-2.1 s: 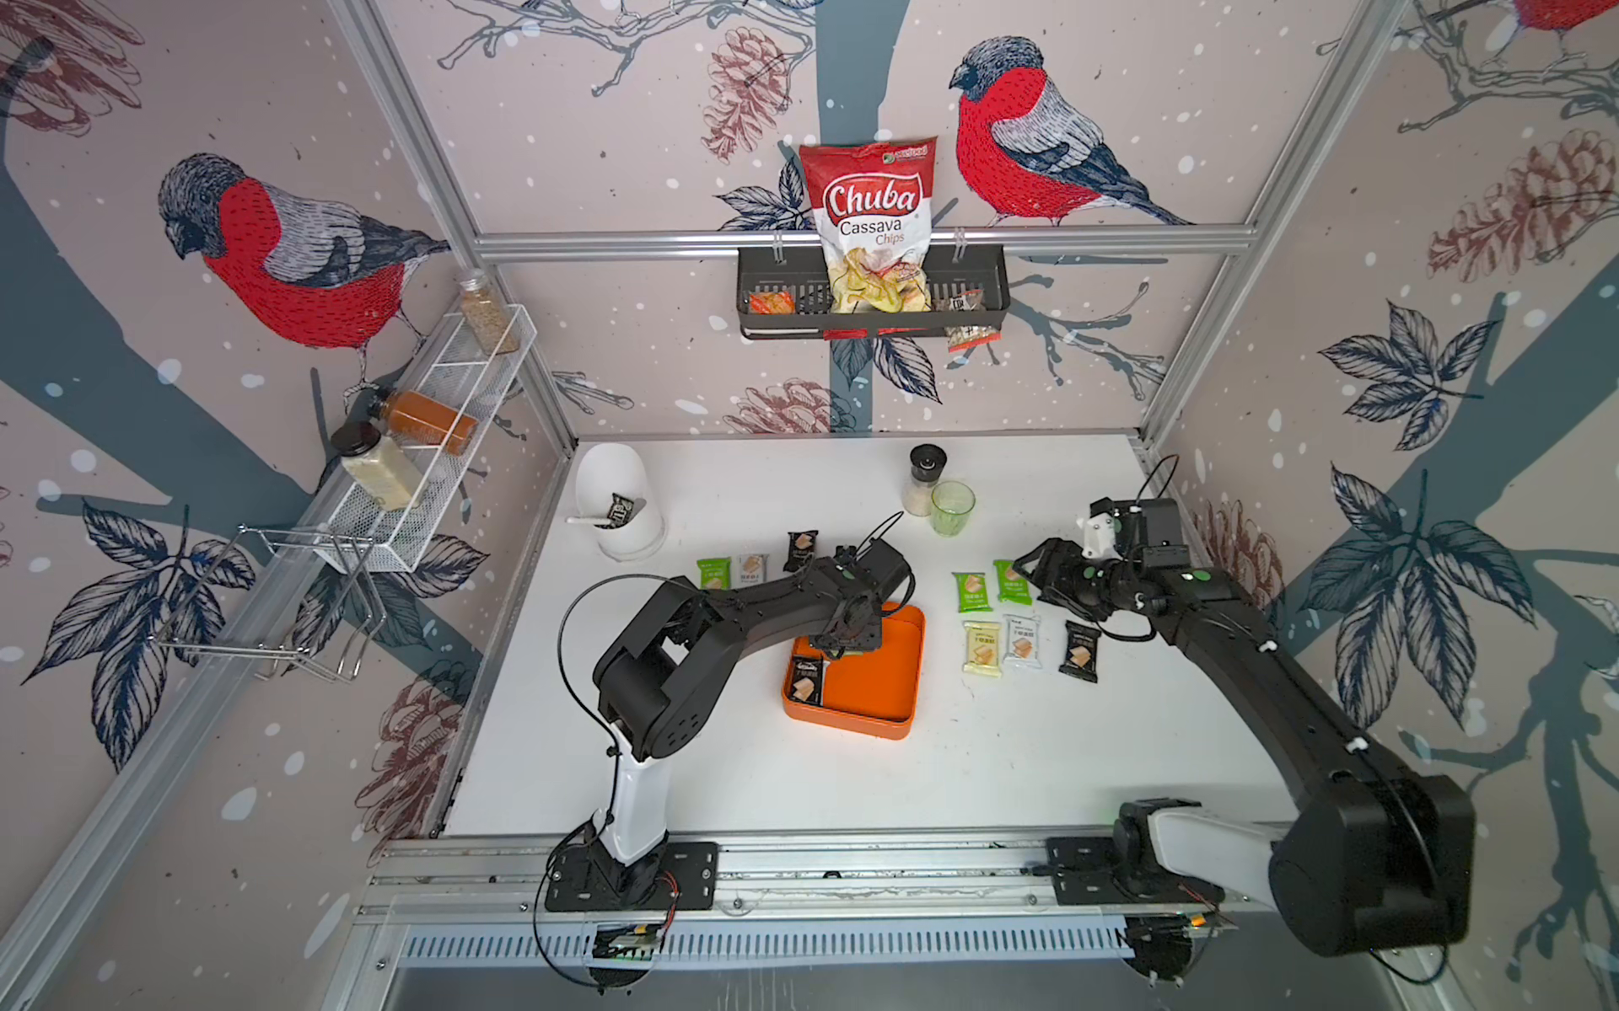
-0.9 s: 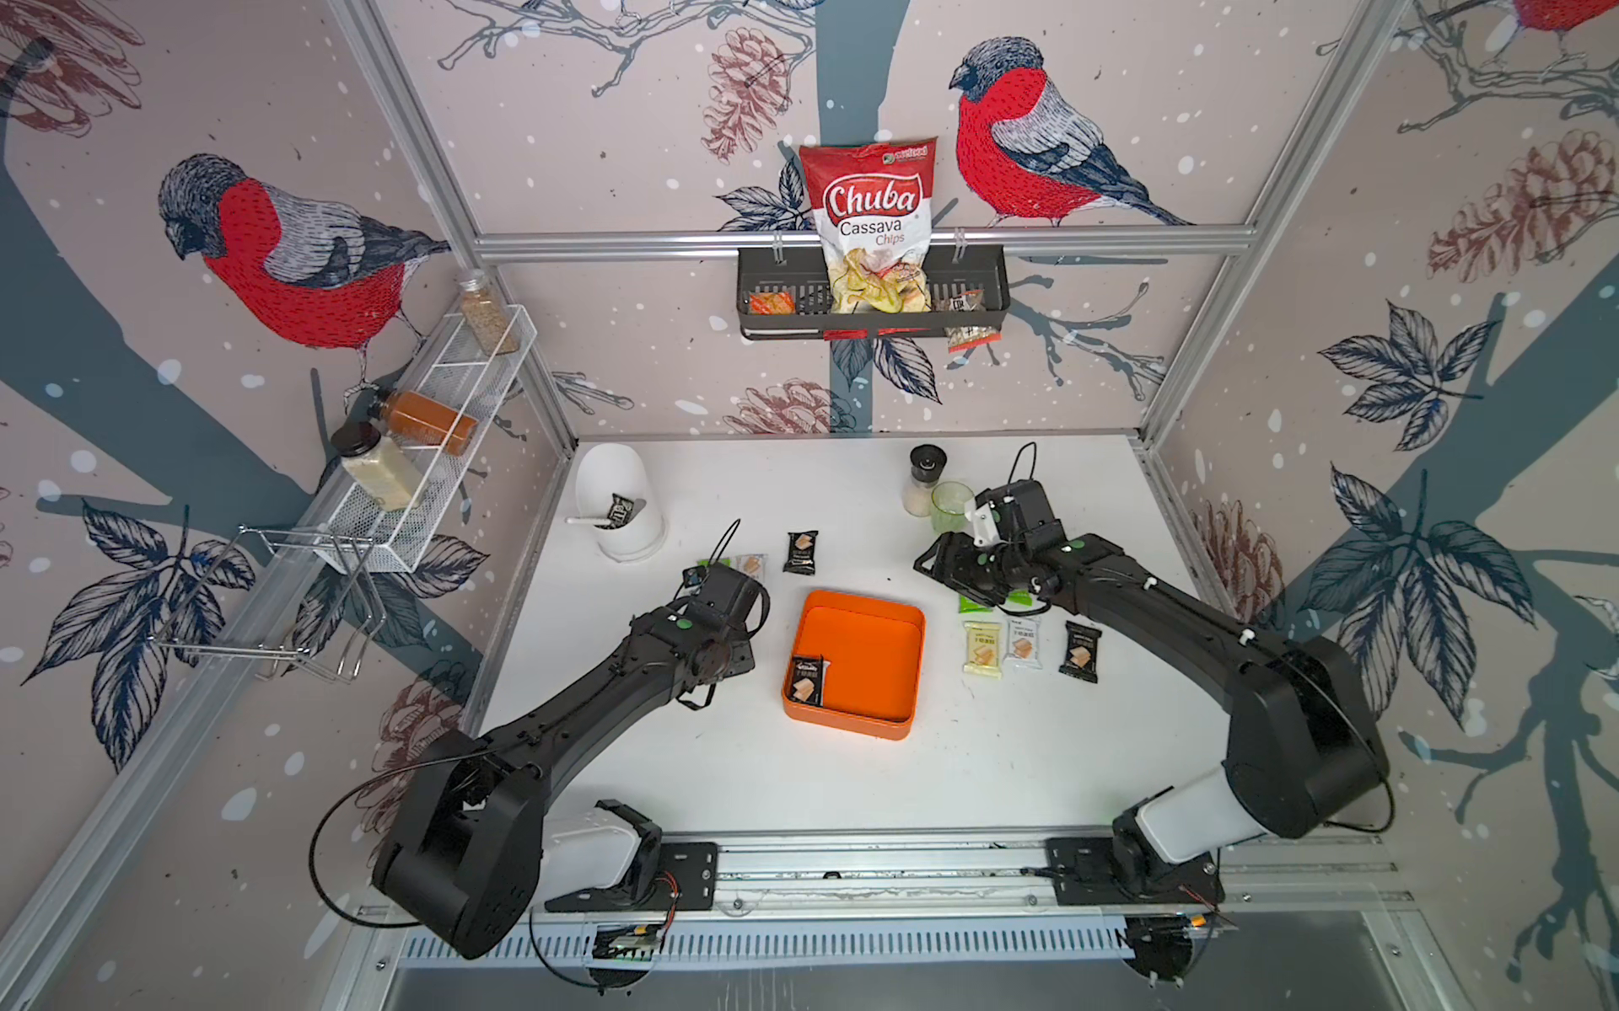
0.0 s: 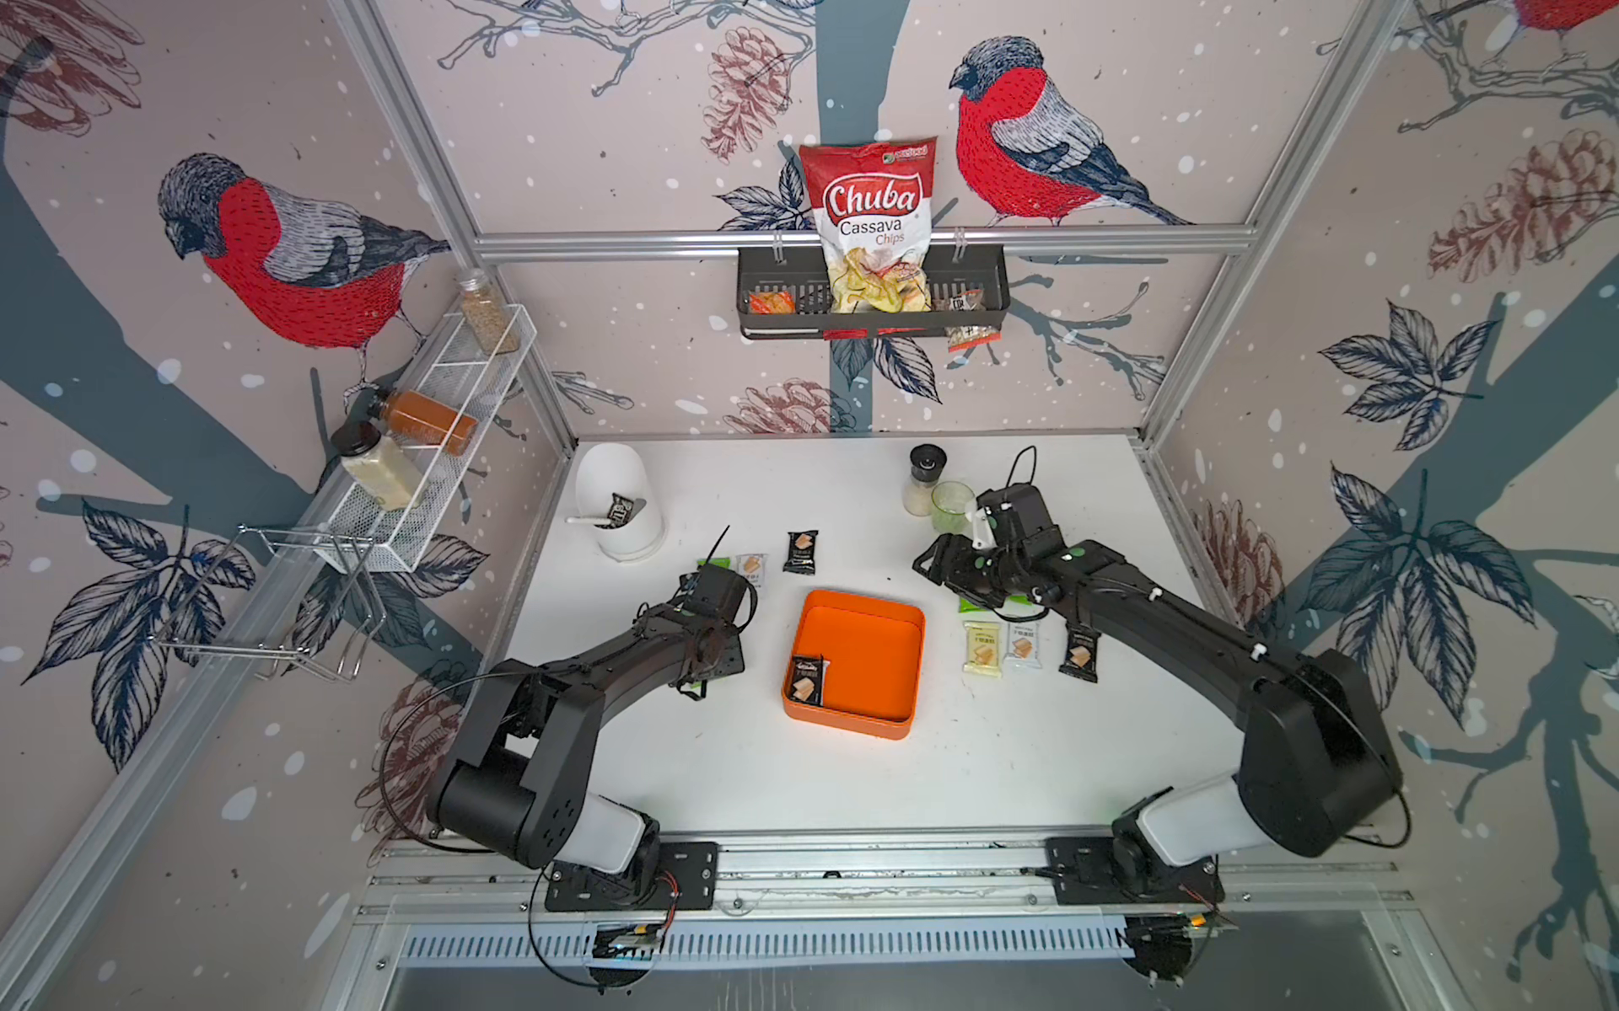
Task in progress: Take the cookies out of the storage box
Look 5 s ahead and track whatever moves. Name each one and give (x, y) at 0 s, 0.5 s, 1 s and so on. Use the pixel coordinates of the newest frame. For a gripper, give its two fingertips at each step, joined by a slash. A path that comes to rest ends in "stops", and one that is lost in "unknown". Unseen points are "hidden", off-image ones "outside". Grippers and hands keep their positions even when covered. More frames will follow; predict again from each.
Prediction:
robot's left gripper: (687, 665)/(726, 656) (701, 649)/(744, 634) (766, 649)/(809, 634) (792, 661)/(837, 655) (786, 677)/(832, 672) (798, 674)/(844, 671) (801, 670)/(848, 669) (809, 678)/(837, 679) (820, 660)/(847, 660) (781, 616)/(808, 612) (681, 636)/(707, 627)
robot's right gripper: (914, 565)/(945, 581) (934, 567)/(965, 585) (948, 566)/(977, 584) (961, 568)/(990, 586) (970, 566)/(999, 585) (977, 567)/(1007, 586) (977, 568)/(1007, 587) (979, 569)/(1008, 589) (979, 566)/(1009, 586) (950, 564)/(979, 582) (924, 556)/(955, 573)

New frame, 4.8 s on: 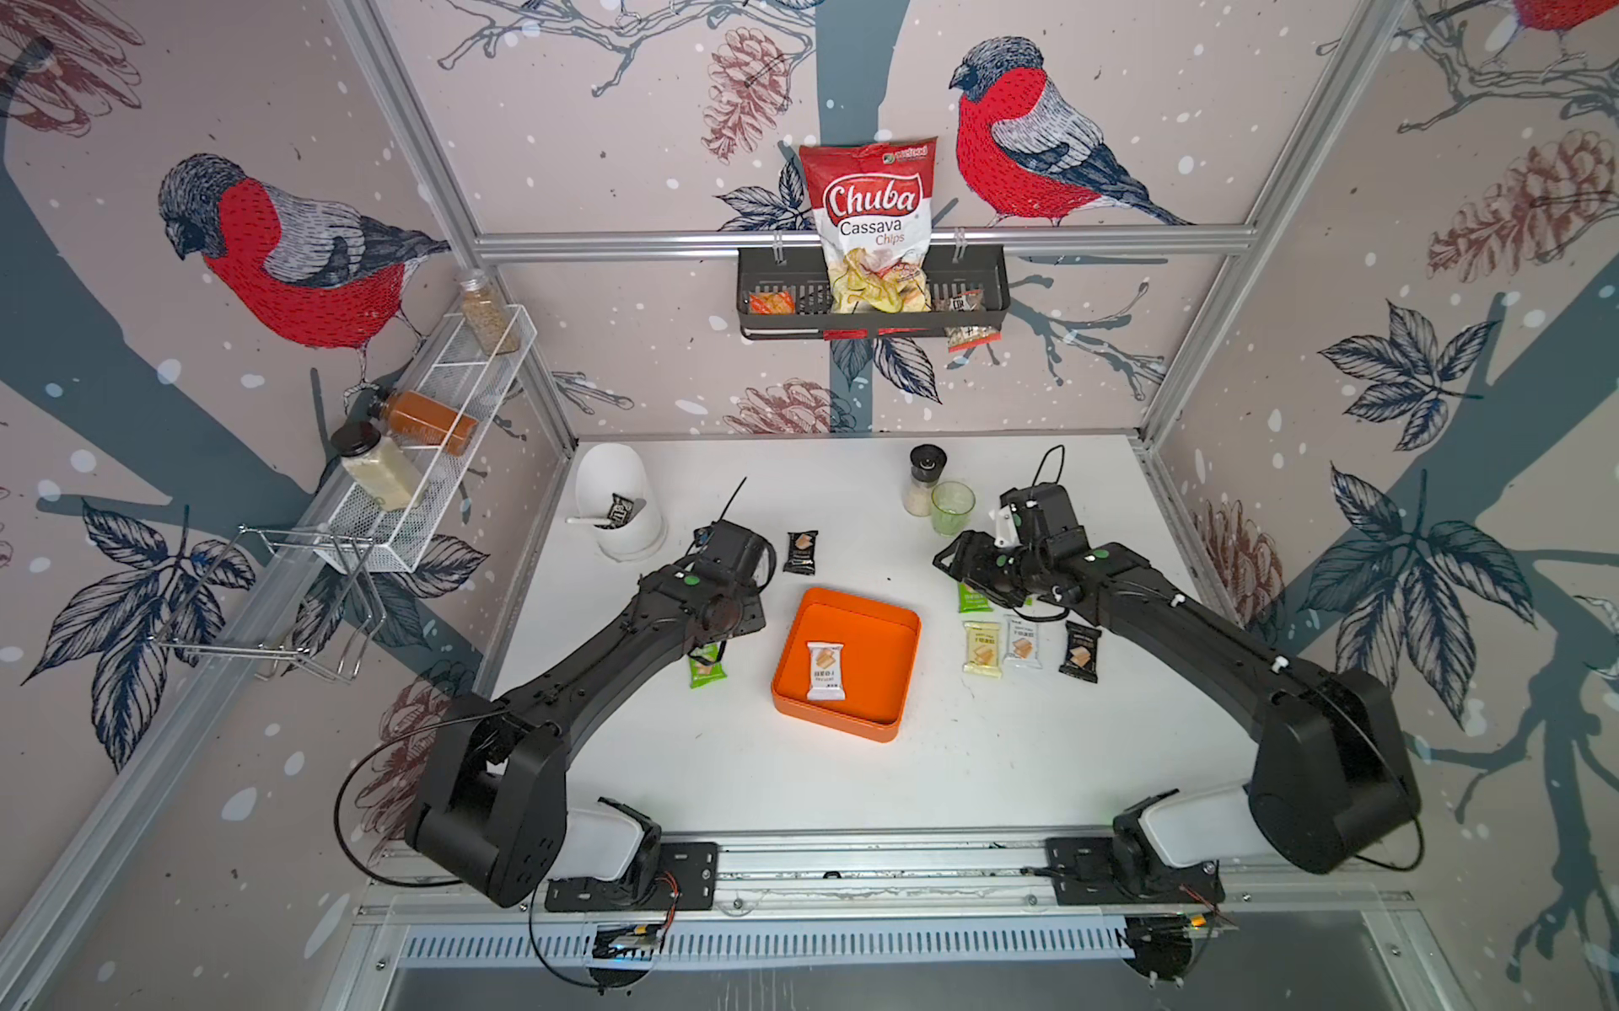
white cookie packet: (825, 672) (825, 672) (825, 672) (825, 672) (825, 672) (825, 672) (825, 672) (825, 672) (834, 661) (844, 648) (832, 637)
robot's left gripper: (720, 618)/(747, 611) (654, 646)/(678, 635) (641, 651)/(675, 636) (642, 650)/(683, 631) (715, 642)/(756, 624) (781, 648)/(825, 641) (801, 650)/(846, 653) (809, 663)/(849, 669) (821, 661)/(846, 665) (835, 632)/(861, 635) (792, 623)/(820, 621)
robot's right gripper: (935, 560)/(965, 578) (920, 554)/(950, 571) (927, 556)/(958, 574) (938, 563)/(969, 581) (949, 567)/(979, 585) (967, 568)/(997, 587) (996, 574)/(1026, 595) (1000, 572)/(1030, 593) (1001, 570)/(1031, 591) (998, 569)/(1028, 590) (977, 564)/(1006, 584)

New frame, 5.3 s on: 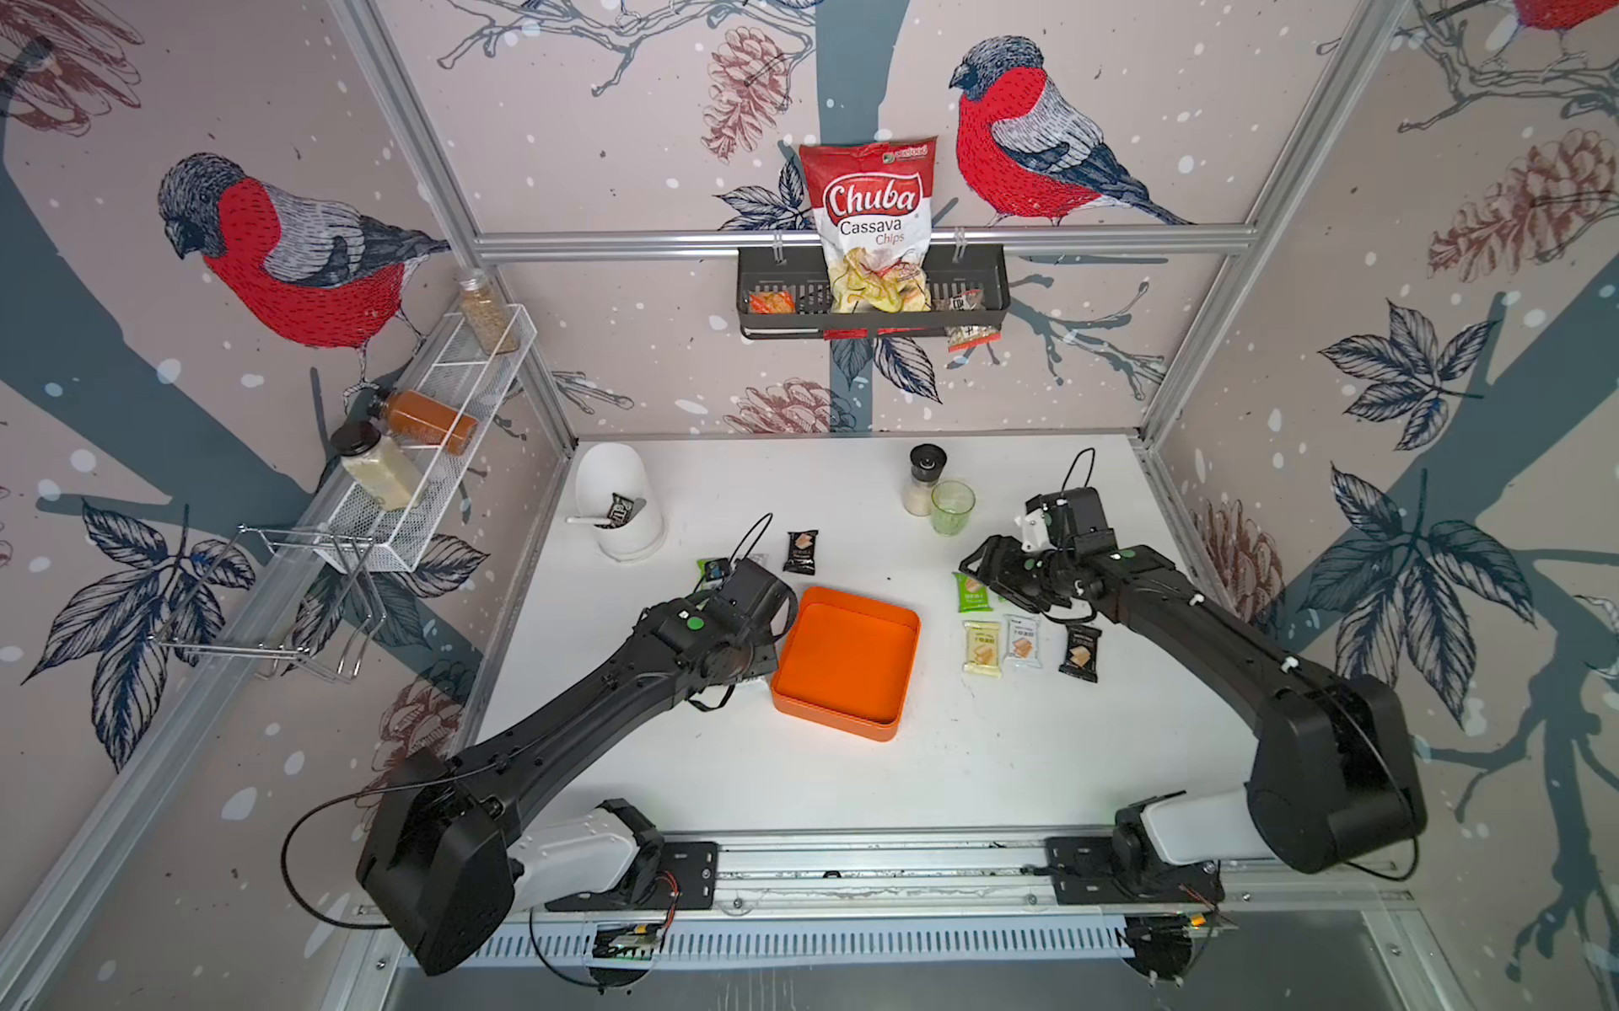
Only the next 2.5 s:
robot's left gripper: (731, 656)/(759, 650) (720, 648)/(746, 643) (738, 644)/(763, 642) (718, 609)/(768, 604) (635, 600)/(694, 586) (617, 574)/(677, 562)
robot's right gripper: (961, 567)/(990, 585) (959, 568)/(989, 586) (976, 569)/(1006, 588) (1017, 558)/(1053, 574) (1093, 586)/(1135, 601) (1096, 574)/(1146, 591)

